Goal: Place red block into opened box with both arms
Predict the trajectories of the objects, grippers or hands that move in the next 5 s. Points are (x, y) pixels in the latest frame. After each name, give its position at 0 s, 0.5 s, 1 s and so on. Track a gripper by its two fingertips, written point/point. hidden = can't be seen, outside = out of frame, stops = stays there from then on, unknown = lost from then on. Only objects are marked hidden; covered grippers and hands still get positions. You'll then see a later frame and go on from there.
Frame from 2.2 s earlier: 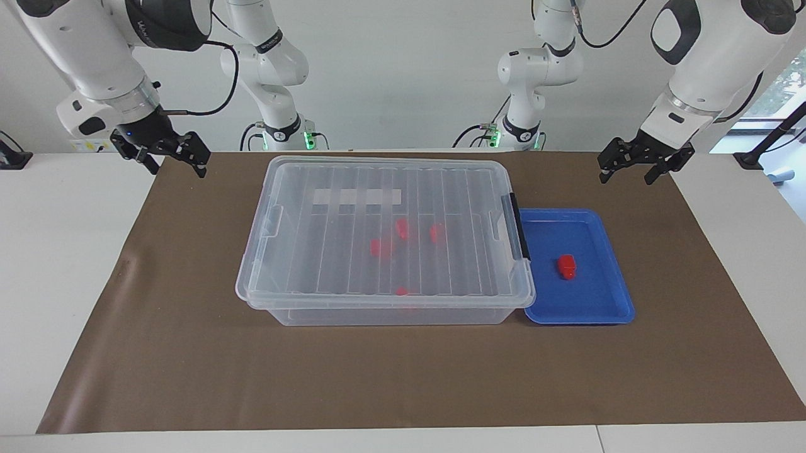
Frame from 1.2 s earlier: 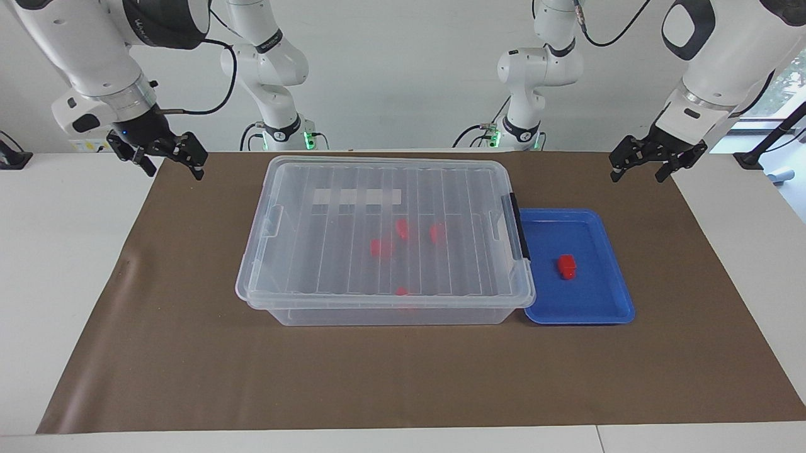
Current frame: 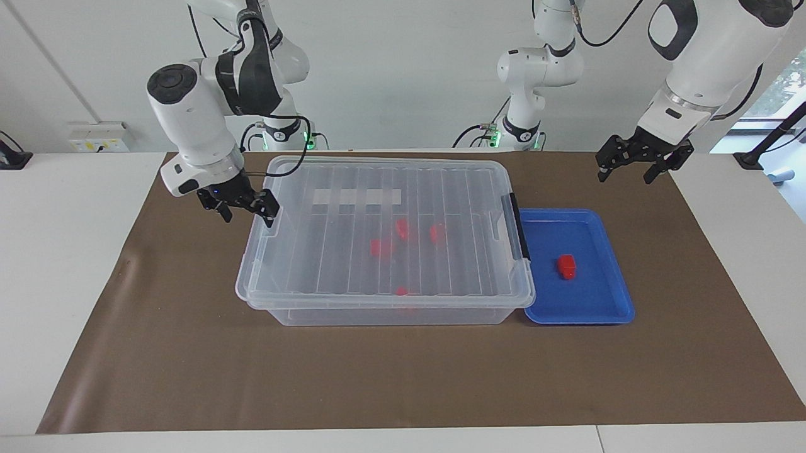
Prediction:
clear plastic box lid: (387, 229) (387, 229) (384, 229) (370, 229) (346, 229) (320, 229) (305, 228) (294, 228) stops
red block: (567, 267) (567, 267) (567, 267) (567, 267) (567, 267) (567, 267) (567, 267) (568, 267) (575, 260) (582, 238) (529, 219)
robot's left gripper: (606, 177)/(649, 178) (608, 184)/(651, 185) (597, 202)/(638, 203) (574, 228)/(612, 229) (558, 246)/(594, 247) (554, 260)/(588, 262) (555, 264)/(589, 265) (559, 269)/(583, 269) (565, 264)/(578, 265) (580, 236)/(594, 236) (522, 219)/(537, 220)
robot's right gripper: (231, 220)/(270, 225) (237, 223)/(274, 228) (228, 224)/(265, 227) (210, 227)/(248, 228) (185, 227)/(223, 229) (160, 225)/(199, 226) (144, 223)/(182, 223) (132, 221)/(172, 220) (129, 220)/(169, 220) (133, 199)/(177, 197) (159, 164)/(203, 165)

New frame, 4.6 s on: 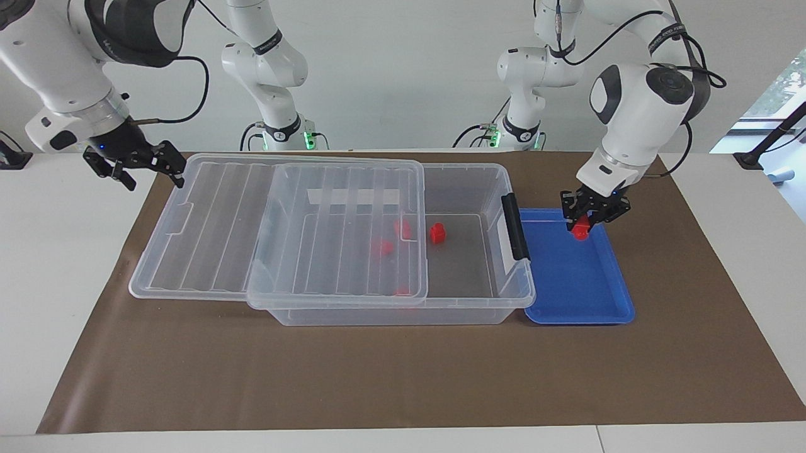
red block: (581, 229) (508, 216) (476, 245) (467, 270) (467, 277) (479, 274) (484, 276) stops
robot's left gripper: (573, 228)/(588, 229) (499, 218)/(514, 219) (469, 248)/(482, 248) (461, 271)/(474, 271) (460, 278)/(473, 278) (452, 276)/(485, 276) (456, 262)/(493, 261) (460, 247)/(497, 246) (479, 215)/(519, 214) (544, 224)/(584, 222) (597, 217)/(639, 215)
robot's right gripper: (135, 186)/(180, 184) (159, 163)/(203, 165) (169, 158)/(214, 162) (171, 172)/(216, 175) (164, 172)/(209, 176) (149, 169)/(194, 174) (154, 170)/(198, 174) (154, 170)/(198, 174) (154, 170)/(199, 174) (156, 171)/(201, 175) (141, 181)/(186, 184)

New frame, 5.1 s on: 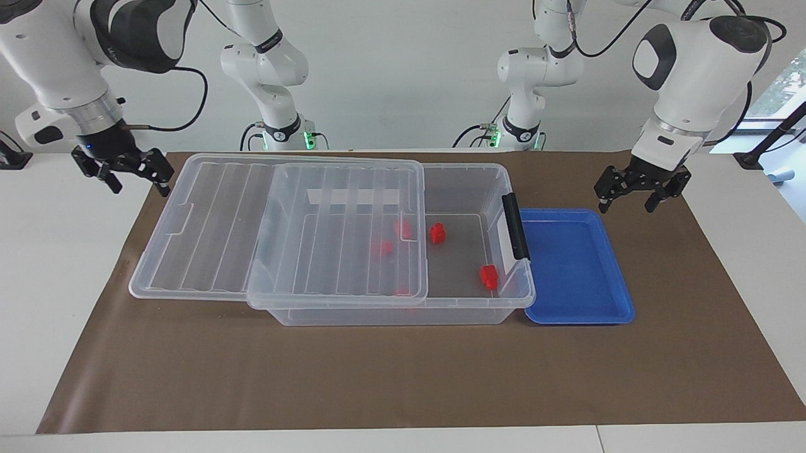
clear plastic box lid: (290, 228) (290, 228) (290, 228) (290, 228) (291, 228) (302, 229) (330, 229) (354, 229) (369, 229) (375, 229) (382, 229)
robot's left gripper: (606, 210)/(649, 208) (618, 191)/(660, 190) (616, 175)/(659, 174) stops
robot's right gripper: (121, 189)/(166, 193) (128, 199)/(142, 199) (135, 208)/(135, 208) (154, 219)/(154, 219) (156, 220)/(156, 220) (166, 222)/(166, 222) (192, 226)/(192, 226) (219, 228)/(219, 228) (234, 227)/(235, 227) (239, 227)/(240, 227) (247, 226)/(247, 226)

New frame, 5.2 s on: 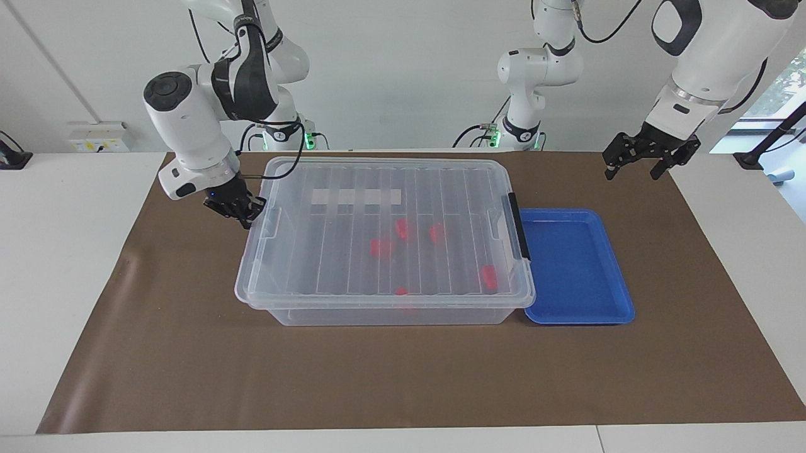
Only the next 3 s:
robot's right gripper: (248, 226)/(249, 226) (249, 226)/(249, 226) (247, 225)/(247, 225) (202, 189)/(202, 189) (183, 175)/(192, 175) (157, 162)/(200, 166) (156, 169)/(200, 173)

